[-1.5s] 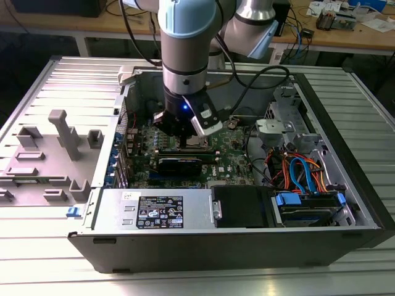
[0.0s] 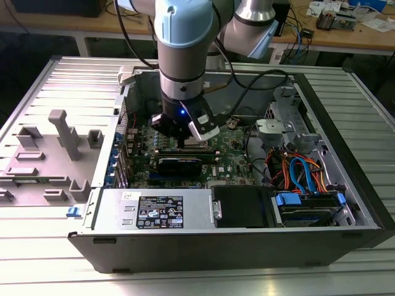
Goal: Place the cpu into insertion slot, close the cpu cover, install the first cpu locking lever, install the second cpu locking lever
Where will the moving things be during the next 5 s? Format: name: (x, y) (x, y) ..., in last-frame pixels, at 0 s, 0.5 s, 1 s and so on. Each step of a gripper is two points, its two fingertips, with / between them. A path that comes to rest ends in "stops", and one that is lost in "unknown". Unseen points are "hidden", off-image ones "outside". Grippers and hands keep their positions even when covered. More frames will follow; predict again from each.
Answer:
gripper: (182, 144)/(181, 144) (181, 145)/(181, 145) (180, 145)/(180, 145) (179, 147)/(178, 147) (178, 146)/(178, 146) (178, 146)/(178, 146) (178, 146)/(178, 146) (178, 147)/(178, 147) (177, 147)/(176, 147) stops

